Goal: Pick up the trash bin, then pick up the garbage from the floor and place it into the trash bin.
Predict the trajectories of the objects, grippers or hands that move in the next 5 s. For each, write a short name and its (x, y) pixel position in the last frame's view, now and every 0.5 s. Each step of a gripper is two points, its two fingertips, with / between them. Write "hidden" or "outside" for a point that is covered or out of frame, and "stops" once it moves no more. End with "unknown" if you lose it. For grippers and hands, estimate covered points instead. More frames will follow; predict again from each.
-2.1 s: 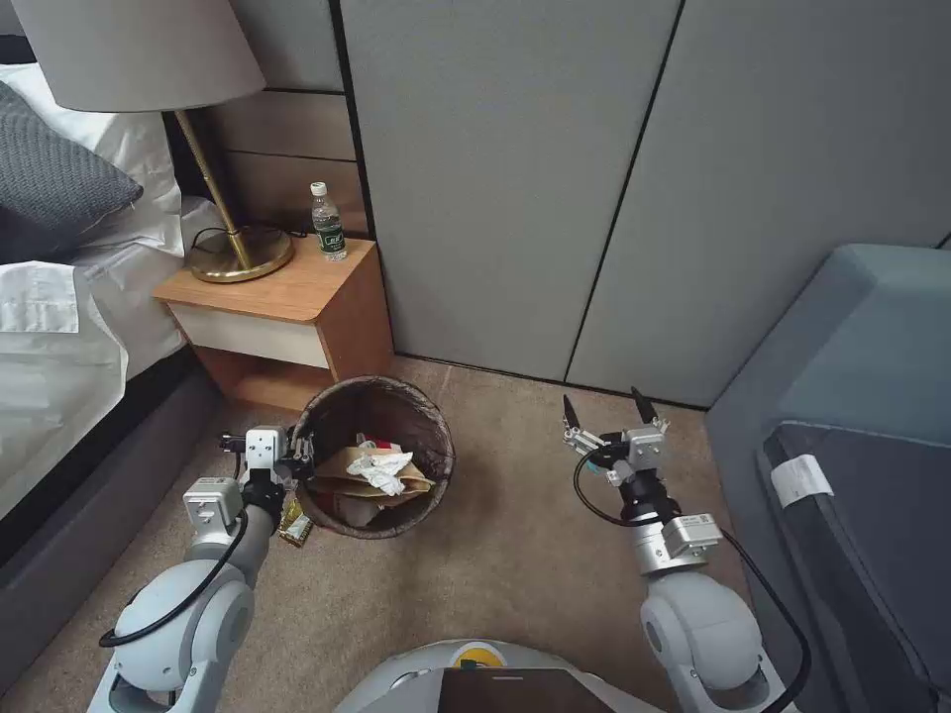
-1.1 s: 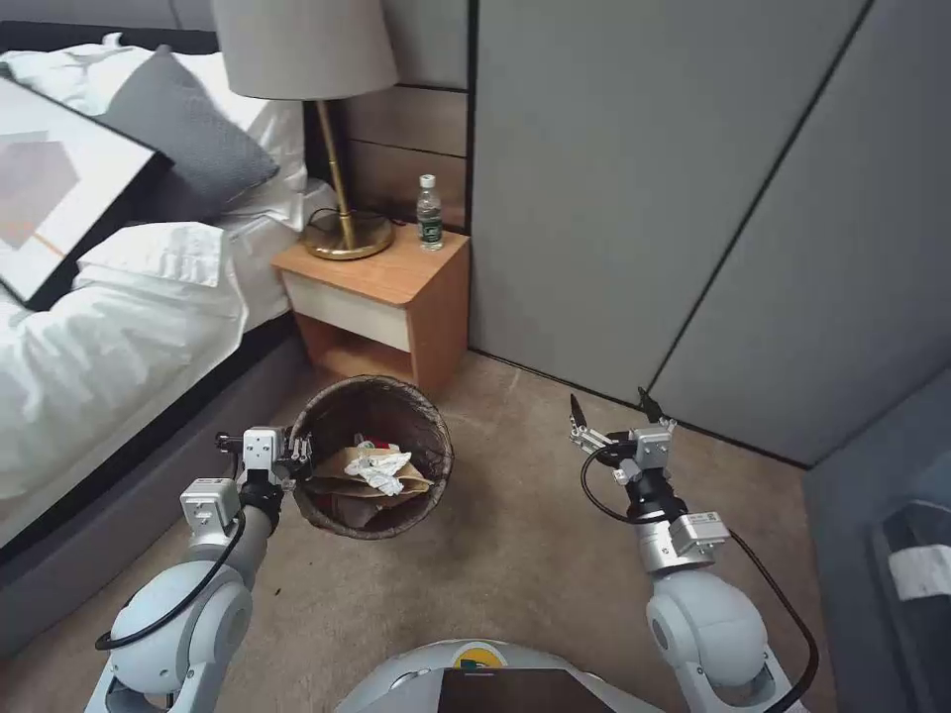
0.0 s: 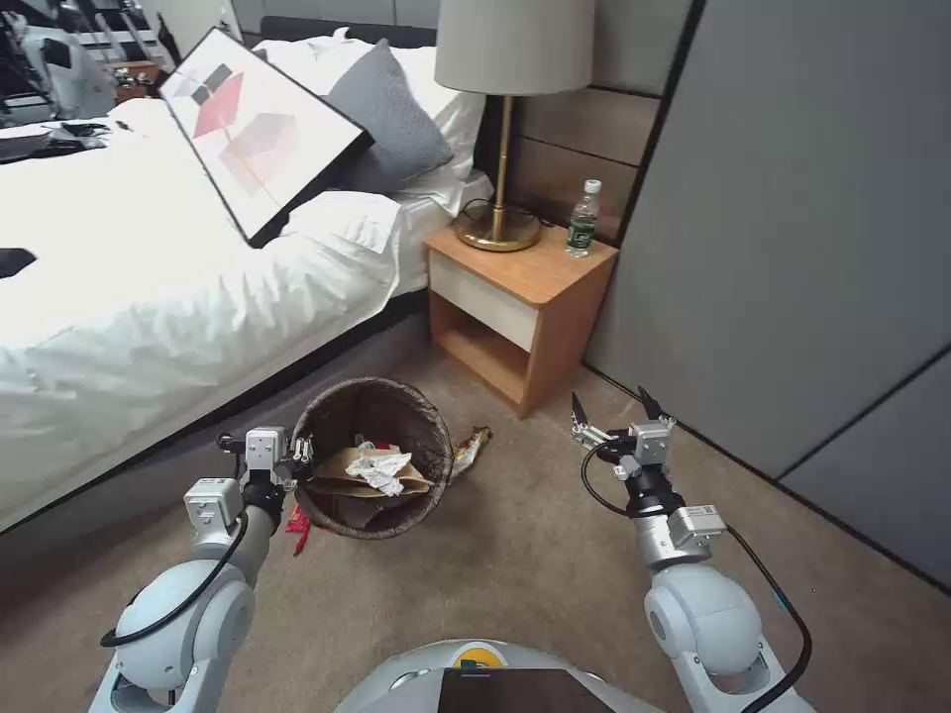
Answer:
long yellow and silver snack wrapper: (462, 456) (499, 459) (534, 465) (552, 469) stops
robot's right gripper: (638, 390)/(575, 395) (638, 391)/(575, 395) (636, 391)/(574, 396) (637, 397)/(576, 401) (637, 416)/(581, 416) (609, 438)/(561, 435) (604, 453)/(558, 446) (592, 457)/(550, 447) (581, 467)/(541, 456) (575, 471)/(536, 458) (573, 471)/(535, 458)

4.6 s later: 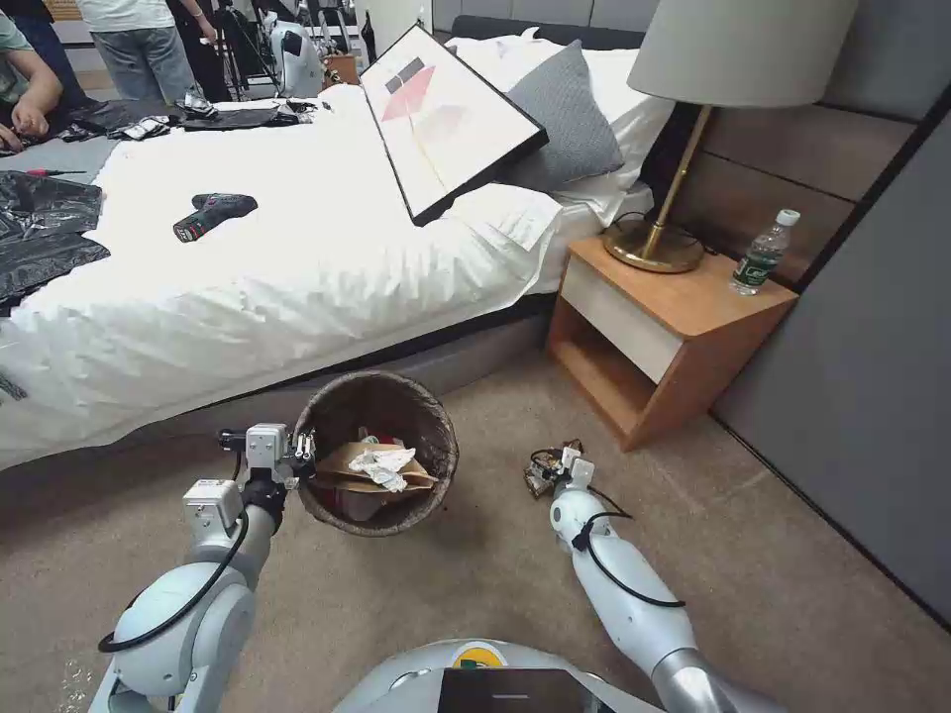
long yellow and silver snack wrapper: (553, 469) (553, 469) (553, 468) (558, 453) (549, 431) (516, 403) (483, 374) (422, 395) (390, 413) (378, 428) (362, 441)
robot's right gripper: (574, 470)/(536, 457) (570, 470)/(537, 459) (557, 467)/(544, 462) (555, 460)/(555, 460) (561, 415)/(561, 415) (536, 370)/(536, 370) (476, 371)/(476, 371) (415, 394)/(415, 394) (382, 409)/(382, 410) (377, 423)/(375, 425) (384, 415)/(352, 443)

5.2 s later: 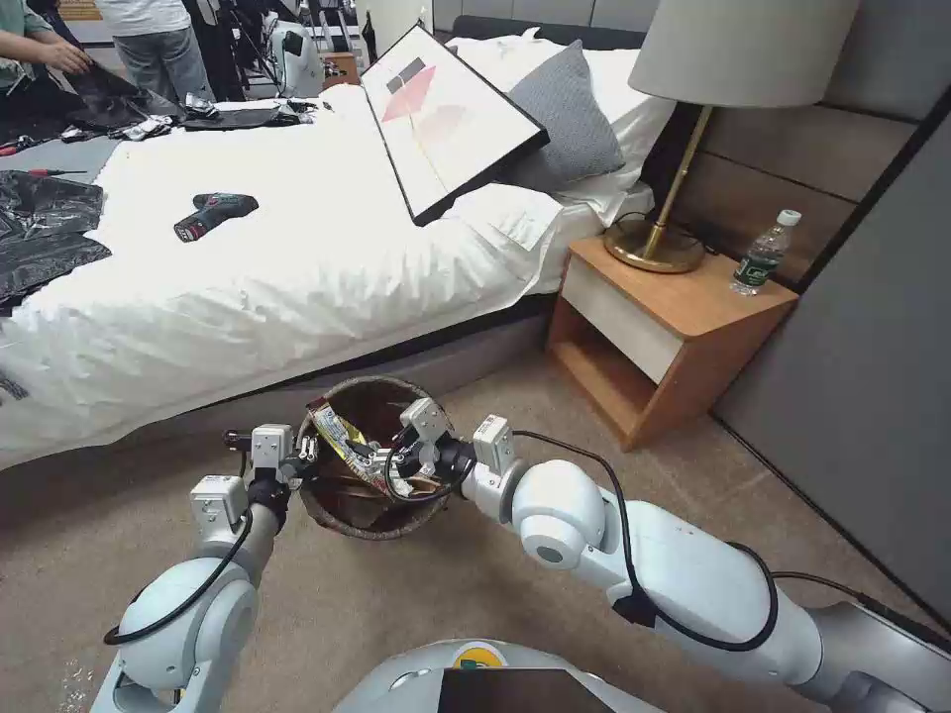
robot's right gripper: (390, 410)/(349, 447) (404, 395)/(354, 440) (424, 377)/(372, 423) (485, 356)/(431, 392) (537, 349)/(482, 375) (589, 374)/(530, 390) (611, 384)/(548, 395) (616, 384)/(553, 394) (620, 384)/(557, 393) stops

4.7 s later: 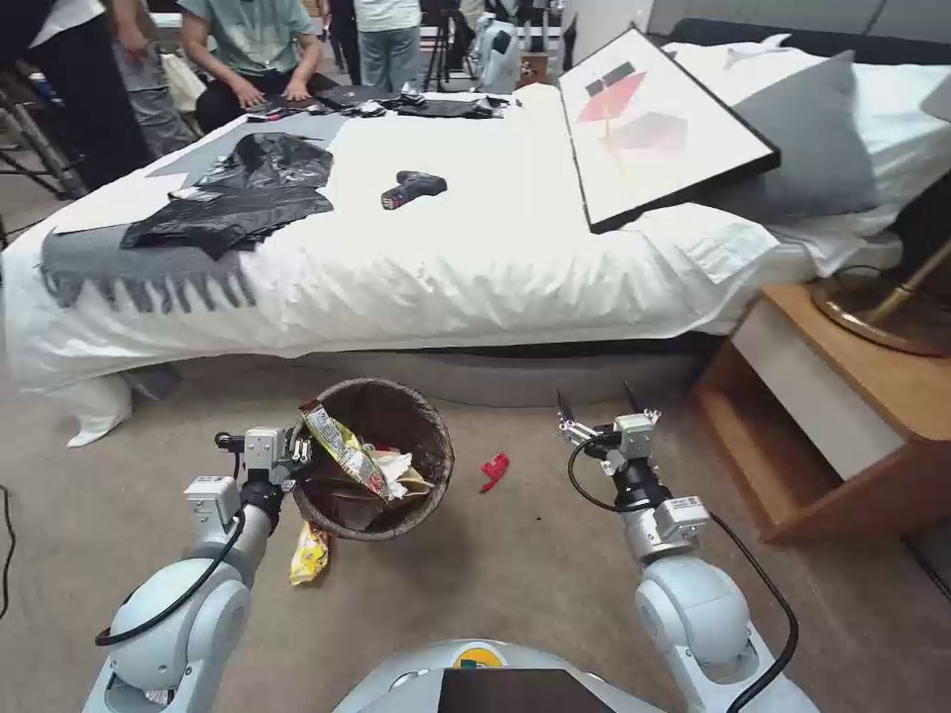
small red wrapper: (495, 472) (515, 475) (530, 477) (530, 477) (530, 477) (530, 477) (530, 477) (530, 477) (530, 477) (530, 477) (535, 455)
robot's right gripper: (623, 385)/(561, 393) (626, 389)/(565, 395) (618, 406)/(562, 409) (579, 430)/(531, 433) (569, 435)/(524, 435) (567, 450)/(524, 449) (557, 466)/(516, 467) (547, 470)/(507, 473) (549, 473)/(509, 474) (544, 472)/(515, 472) (535, 472)/(527, 472)

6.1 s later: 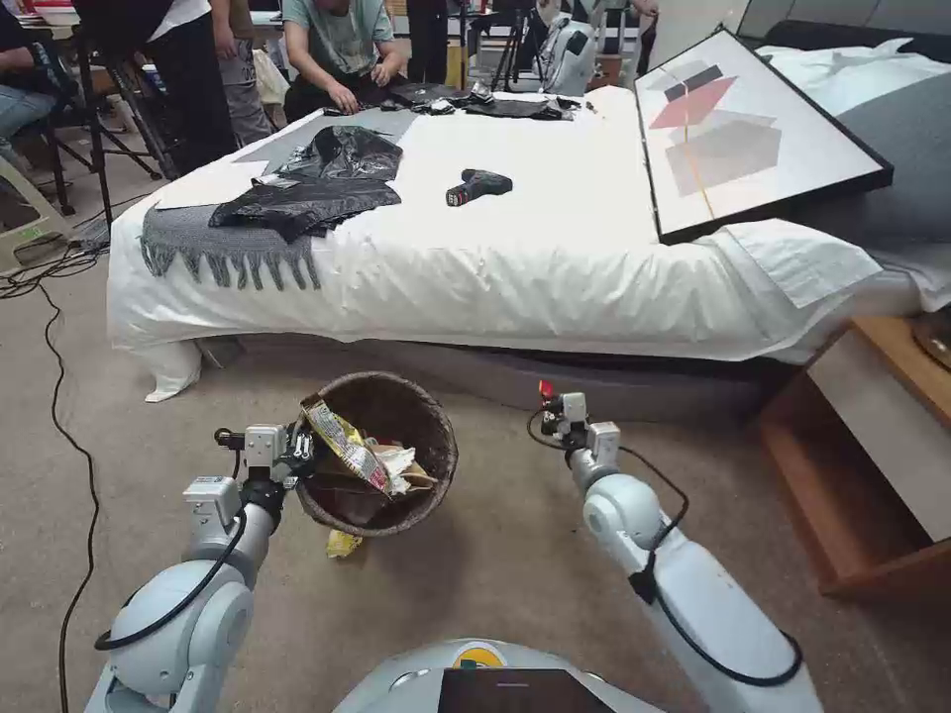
small red wrapper: (547, 395) (513, 369) (450, 378) (405, 390) (390, 393) (379, 397) hidden hidden hidden hidden hidden
robot's right gripper: (544, 404)/(544, 404) (510, 366)/(510, 366) (447, 383)/(447, 383) (402, 396)/(402, 396) (387, 398)/(387, 398) (381, 398)/(364, 412) (391, 385)/(349, 420) (392, 370)/(343, 409) (425, 344)/(373, 380) (498, 335)/(445, 366) (576, 359)/(518, 376)

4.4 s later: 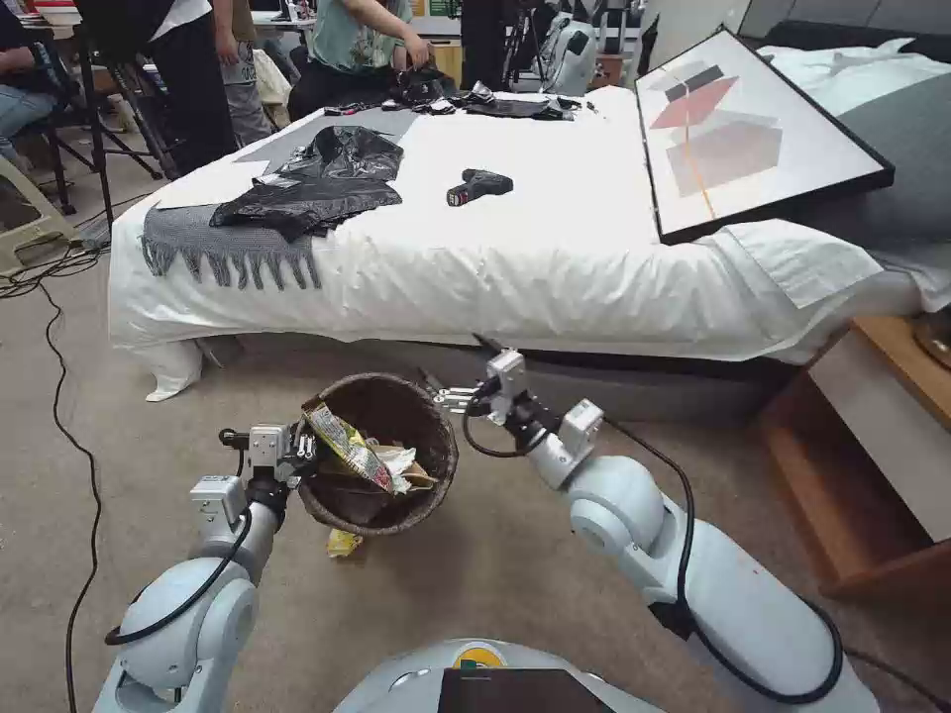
robot's right gripper: (481, 336)/(429, 368) (561, 350)/(505, 371) (612, 374)/(549, 383) (617, 383)/(554, 390) (619, 382)/(556, 389) (618, 383)/(556, 390) (617, 382)/(556, 389) (617, 383)/(557, 390) (613, 383)/(553, 391) (612, 388)/(554, 394) (618, 411)/(563, 413)

